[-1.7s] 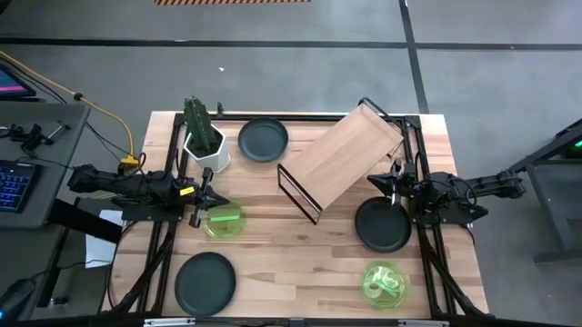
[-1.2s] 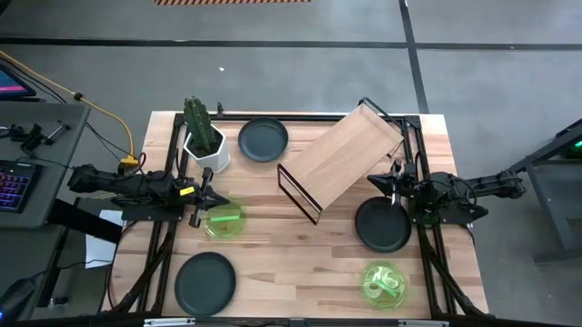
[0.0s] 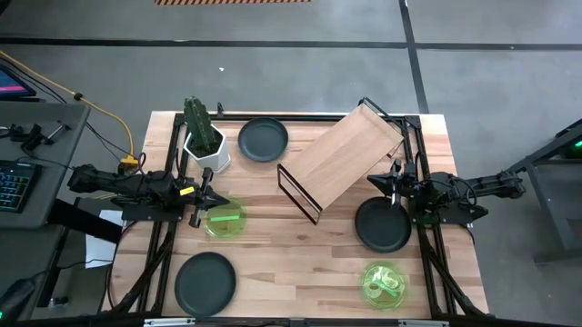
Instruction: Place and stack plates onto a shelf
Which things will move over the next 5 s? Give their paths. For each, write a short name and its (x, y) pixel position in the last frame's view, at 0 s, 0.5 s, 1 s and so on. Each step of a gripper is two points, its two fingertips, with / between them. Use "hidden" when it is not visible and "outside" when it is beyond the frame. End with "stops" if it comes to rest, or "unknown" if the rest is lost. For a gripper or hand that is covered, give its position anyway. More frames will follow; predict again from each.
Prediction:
robot's left gripper: (230, 203)/(230, 203) (229, 202)/(229, 202) (229, 201)/(229, 201) (230, 186)/(230, 188) (253, 164)/(255, 173) (256, 145)/(259, 155) (264, 150)/(264, 159) (264, 150)/(265, 159) (262, 156)/(263, 164) stops

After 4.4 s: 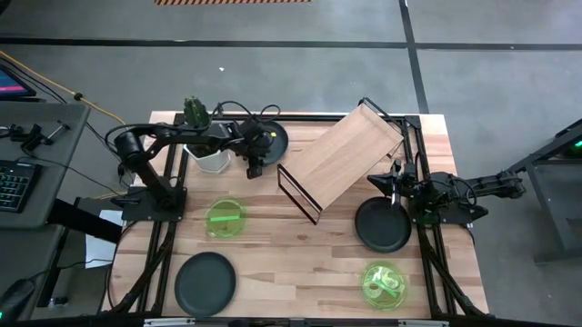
small dark teal plate: (263, 142) (263, 141) (262, 138) (266, 125) (293, 116) (342, 130) (352, 138) stops
robot's left gripper: (265, 158)/(265, 166) (264, 159)/(264, 168) (262, 159)/(262, 160) (263, 147)/(263, 147) (297, 133)/(297, 133) (333, 155)/(332, 155) (342, 164)/(341, 165) (342, 162)/(341, 166) (344, 155)/(342, 164) (337, 160)/(335, 170) (319, 157)/(316, 168)

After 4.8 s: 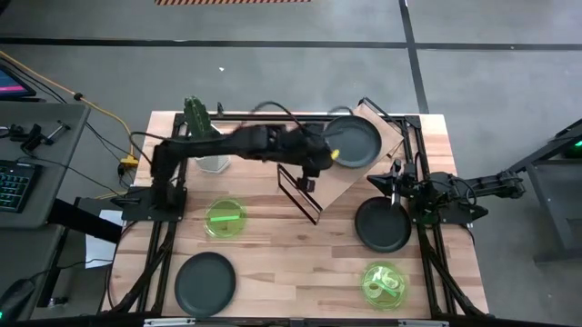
small dark teal plate: (352, 141) (352, 141) (352, 141) (352, 141) (352, 141) (352, 141) (352, 141) (352, 141) (352, 141) (364, 138) (366, 137)
robot's left gripper: (329, 153)/(327, 164) (301, 167)/(299, 178) (268, 174)/(268, 185) (263, 178)/(262, 190) stops
robot's right gripper: (367, 177)/(367, 177) (366, 178)/(366, 178) (366, 178)/(366, 178) (377, 171)/(377, 171) (357, 158)/(357, 158) (353, 136)/(353, 136) (357, 131)/(357, 131) (355, 137)/(355, 137) (368, 135)/(368, 135) (386, 130)/(386, 130) (379, 127)/(379, 127)

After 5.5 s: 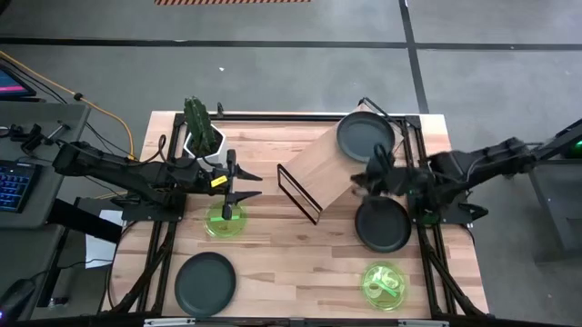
black plate: (383, 224) (383, 224) (383, 224) (383, 224) (383, 224) (382, 225) (382, 226) (377, 231) (362, 242) (339, 172) (360, 131)
robot's right gripper: (351, 178)/(351, 178) (354, 227)/(354, 227) (363, 246)/(368, 238) (363, 244)/(372, 234) (362, 243)/(370, 236) (364, 246)/(371, 240) (368, 242)/(369, 241) (373, 252)/(373, 252) (366, 263)/(366, 263) (342, 203)/(342, 203) (353, 151)/(353, 151)

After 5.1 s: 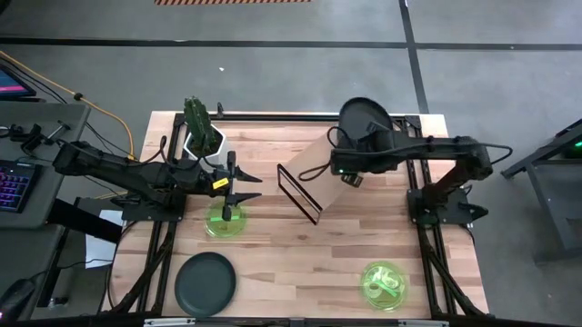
robot's left gripper: (262, 182)/(262, 193) (263, 181)/(262, 193) (263, 181)/(262, 192) (263, 181)/(262, 192) (262, 181)/(262, 192) (262, 184)/(261, 196) (263, 184)/(261, 196) (262, 186)/(261, 197) (263, 187)/(261, 198) (245, 254)/(238, 262) (240, 268)/(232, 275)
robot's right gripper: (357, 151)/(357, 151) (360, 152)/(360, 152) (360, 156)/(360, 156) (362, 158)/(365, 151) (354, 163)/(360, 152) (341, 207)/(346, 195) (346, 227)/(350, 214) (357, 223)/(363, 212) (353, 220)/(355, 210) (350, 214)/(351, 201) (348, 209)/(350, 197)

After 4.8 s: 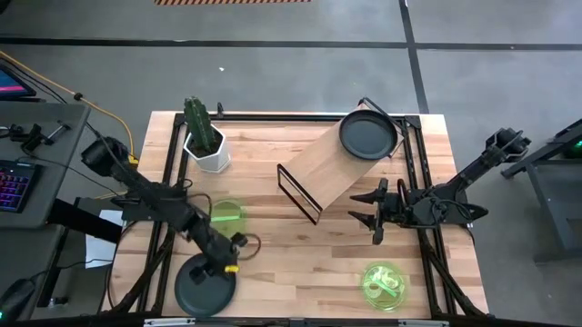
large dark teal plate: (205, 284) (205, 284) (205, 284) (208, 285) (235, 248) (278, 187) (319, 135) (354, 120) (364, 122) (364, 130) (362, 135)
robot's left gripper: (237, 271)/(228, 279) (237, 270)/(228, 276) (236, 268)/(228, 273) (231, 268)/(230, 269) (239, 257)/(238, 257) (276, 178)/(276, 178) (305, 101)/(305, 101) (342, 87)/(342, 87) (348, 101)/(348, 101) (348, 105)/(349, 106) (347, 103)/(349, 108)

